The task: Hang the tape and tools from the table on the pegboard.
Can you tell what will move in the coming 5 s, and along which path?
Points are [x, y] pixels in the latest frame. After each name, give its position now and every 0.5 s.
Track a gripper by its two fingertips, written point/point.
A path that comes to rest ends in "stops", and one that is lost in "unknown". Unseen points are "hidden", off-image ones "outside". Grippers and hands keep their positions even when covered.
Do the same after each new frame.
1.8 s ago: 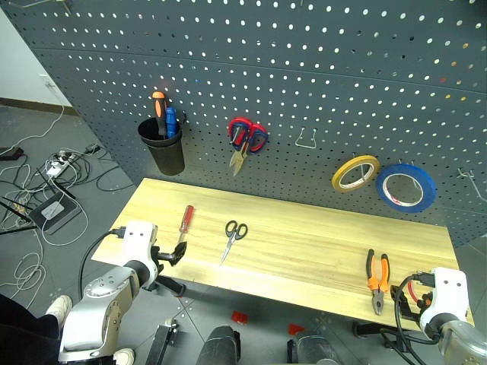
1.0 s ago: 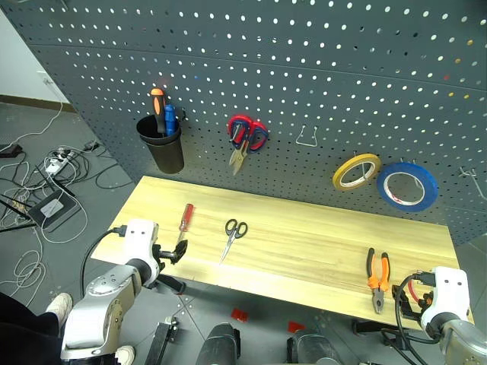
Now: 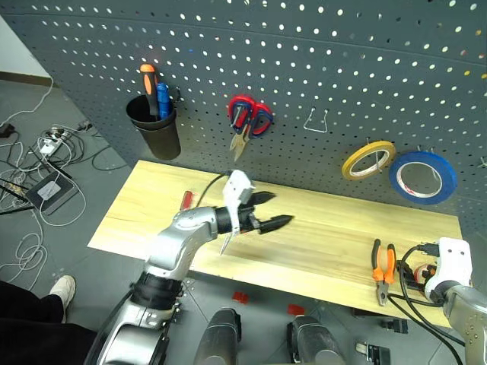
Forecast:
red tape roll: [435, 280] [439, 268] [440, 263] [441, 264] [443, 264] [444, 263] [455, 259] [450, 252] [466, 210] [477, 189] [475, 187]
orange-handled pliers: [383, 271] [385, 259] [387, 255] [389, 255] [390, 256] [392, 258] [390, 255] [384, 260] [381, 264] stops
small black-handled scissors: [234, 226] [232, 212] [231, 208] [231, 207] [233, 206] [234, 205] [231, 205] [233, 214] [231, 223] [229, 228] [230, 228]
red-handled screwdriver: [182, 218] [176, 207] [174, 202] [175, 198] [176, 198] [179, 196] [176, 196] [177, 208] [178, 217] [178, 221] [178, 222]
left gripper: [276, 195]/[294, 217] [341, 215]/[342, 252] [358, 212]/[354, 250] [358, 220]/[353, 259] [363, 218]/[357, 257] [367, 215]/[360, 255] [363, 202]/[359, 243] [328, 190]/[341, 227] [361, 182]/[373, 220] [378, 180]/[392, 218] [377, 182]/[391, 221]
right gripper: [398, 262]/[435, 269] [400, 248]/[438, 255] [403, 246]/[440, 254] [404, 248]/[440, 255] [415, 250]/[437, 255] [424, 255]/[432, 257] [434, 255]/[441, 257] [422, 257]/[429, 259] [438, 215]/[444, 215] [445, 199]/[458, 199] [439, 209]/[464, 210]

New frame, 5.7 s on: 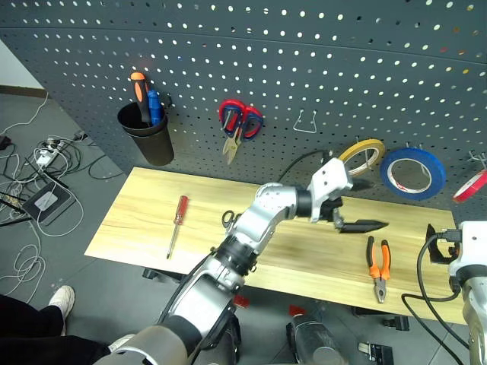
red tape roll: [473, 185] [477, 181] [482, 183] [484, 183] [485, 186] [485, 188] [485, 188] [485, 185] [475, 187] [471, 193] [466, 192]
orange-handled pliers: [379, 268] [379, 264] [383, 262] [386, 260] [388, 258] [390, 259] [391, 259] [369, 248] [340, 198] [338, 138] [343, 92]
small black-handled scissors: [231, 229] [228, 224] [229, 217] [231, 211] [231, 208] [233, 207] [233, 206] [232, 211] [232, 226] [233, 232] [230, 234]
red-handled screwdriver: [179, 223] [176, 217] [176, 210] [176, 203] [176, 199] [178, 198] [178, 198] [177, 203] [180, 217] hidden hidden
left gripper: [375, 185]/[389, 224] [337, 208]/[348, 245] [316, 218]/[326, 254] [307, 223]/[316, 259] [314, 217]/[323, 253] [317, 220]/[326, 257] [319, 218]/[326, 256] [297, 220]/[306, 260] [263, 198]/[285, 232] [242, 162]/[271, 187] [248, 150]/[278, 173]
right gripper: [429, 224]/[472, 227] [408, 230]/[447, 235] [388, 229]/[422, 235] [377, 229]/[406, 236] [376, 236]/[403, 240] [377, 237]/[404, 240] [383, 240]/[403, 242] [355, 233]/[380, 231] [325, 186]/[354, 177] [320, 124]/[358, 115] [324, 77]/[367, 71]

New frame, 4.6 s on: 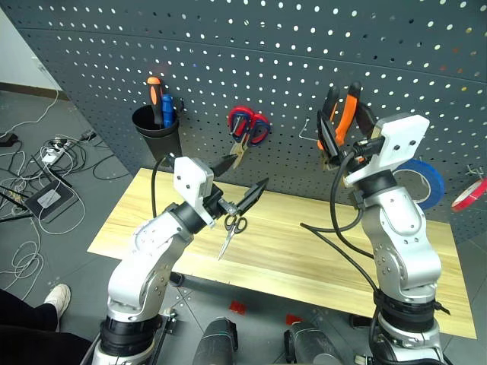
red tape roll: [470, 195] [465, 192] [466, 193] [464, 192] [465, 191] [465, 191] [476, 188] [484, 186] hidden hidden hidden
orange-handled pliers: [337, 125] [344, 84] [319, 91] [321, 109] [313, 124] [312, 125] [323, 107] [335, 90] [342, 79] [344, 76] [344, 74]
small black-handled scissors: [233, 233] [230, 234] [230, 234] [230, 234] [231, 234] [231, 234] [231, 222] [232, 211] [231, 206] stops
red-handled screwdriver: hidden hidden hidden hidden hidden [180, 226] [179, 214] [177, 202] [176, 196] stops
left gripper: [237, 154]/[269, 178] [250, 149]/[281, 172] [252, 148]/[282, 169] [251, 148]/[281, 169] [250, 149]/[281, 170] [250, 160]/[280, 181] [228, 189]/[261, 204] [210, 214]/[245, 223] [207, 216]/[240, 225] [211, 215]/[235, 223] [221, 213]/[227, 216]
right gripper: [320, 112]/[359, 103] [326, 68]/[369, 63] [301, 75]/[340, 72] [305, 88]/[343, 84] [303, 94]/[347, 86] [304, 127]/[345, 113] [294, 195]/[322, 168] [285, 249]/[302, 213] [277, 249]/[294, 213] [272, 242]/[290, 207] [272, 232]/[292, 199]

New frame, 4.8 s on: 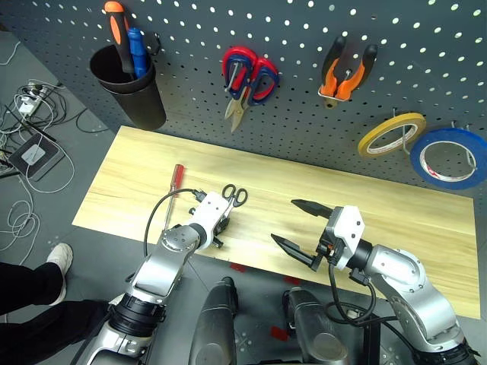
red tape roll: hidden hidden hidden [483, 197] [475, 197] [466, 198] [462, 199] [459, 198] stops
orange-handled pliers: [344, 75] [345, 73] [349, 76] [338, 100] [323, 122] [314, 131] [312, 134] [310, 134] stops
small black-handled scissors: [230, 204] [229, 203] [230, 203] [235, 187] [243, 161] [241, 150] [232, 150] stops
red-handled screwdriver: [174, 195] [173, 193] [176, 194] [181, 206] hidden hidden hidden hidden hidden hidden hidden
left gripper: [221, 214]/[228, 217] [220, 211]/[225, 214] [220, 212]/[224, 214] [222, 196]/[228, 199] [227, 172]/[232, 175] [226, 163]/[231, 165] [222, 161]/[226, 164] [222, 161]/[226, 164] [223, 162]/[229, 164] [221, 162]/[231, 165] [212, 166]/[231, 175]
right gripper: [271, 234]/[291, 201] [273, 229]/[293, 197] [282, 224]/[303, 193] [293, 215]/[317, 184] [302, 203]/[329, 170] [304, 197]/[334, 163] [305, 199]/[336, 166] [307, 201]/[337, 168] [308, 202]/[338, 169] stops

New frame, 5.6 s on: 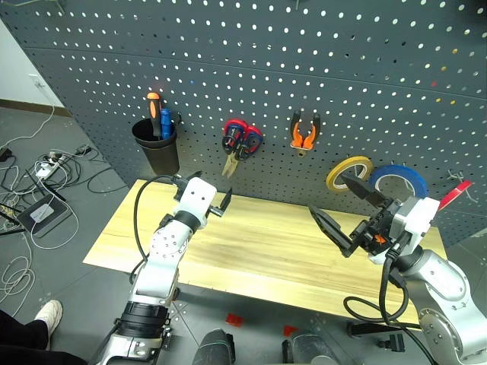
red tape roll: [454, 196] [473, 193] [485, 194] hidden hidden hidden [478, 202] [476, 203] [473, 200] [470, 195] [471, 195]
orange-handled pliers: [304, 134] [323, 111] [342, 91] [347, 79] [344, 81] [339, 97] [334, 112] [329, 122] [325, 123] [319, 122] [320, 122]
small black-handled scissors: [234, 153] [241, 132] [247, 113] [243, 104] [243, 105] [246, 118] [249, 130] [249, 138] [247, 141] [240, 141] [241, 141]
red-handled screwdriver: hidden hidden [179, 201] [176, 195] [177, 189] [177, 158] [177, 127] [170, 79] [167, 32] [159, 61] [161, 103]
left gripper: [202, 171]/[231, 188] [178, 187]/[211, 197] [167, 190]/[201, 196] [169, 181]/[193, 184] [176, 175]/[187, 178] [172, 148]/[185, 151] [169, 120]/[184, 123] [160, 71]/[179, 75] [157, 19]/[178, 23] [149, 52]/[169, 55] [145, 76]/[169, 78]
right gripper: [308, 205]/[340, 174] [287, 215]/[312, 181] [273, 218]/[294, 185] [272, 215]/[294, 186] [274, 210]/[297, 181] [280, 201]/[305, 171] [287, 192]/[313, 161] [292, 177]/[320, 149] [296, 158]/[328, 135] [297, 160]/[328, 138] [294, 170]/[325, 146]

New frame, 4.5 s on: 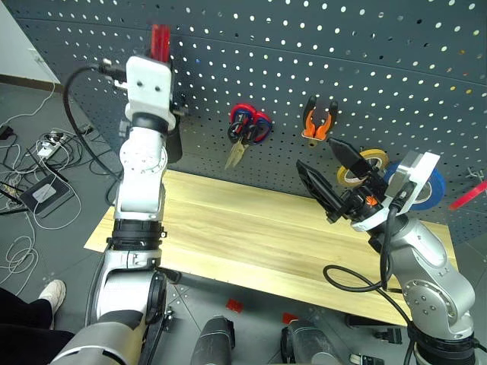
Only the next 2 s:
red-handled screwdriver: [159, 61] [161, 103] [170, 109] [178, 110] [177, 116]
left gripper: [149, 52]/[169, 55] [145, 76]/[169, 78] [132, 74]/[183, 82] [154, 82]/[205, 97] [196, 170]/[236, 178]
right gripper: [297, 160]/[328, 138] [294, 170]/[325, 146] [298, 176]/[329, 151] [311, 182]/[343, 160] [323, 210]/[355, 195]

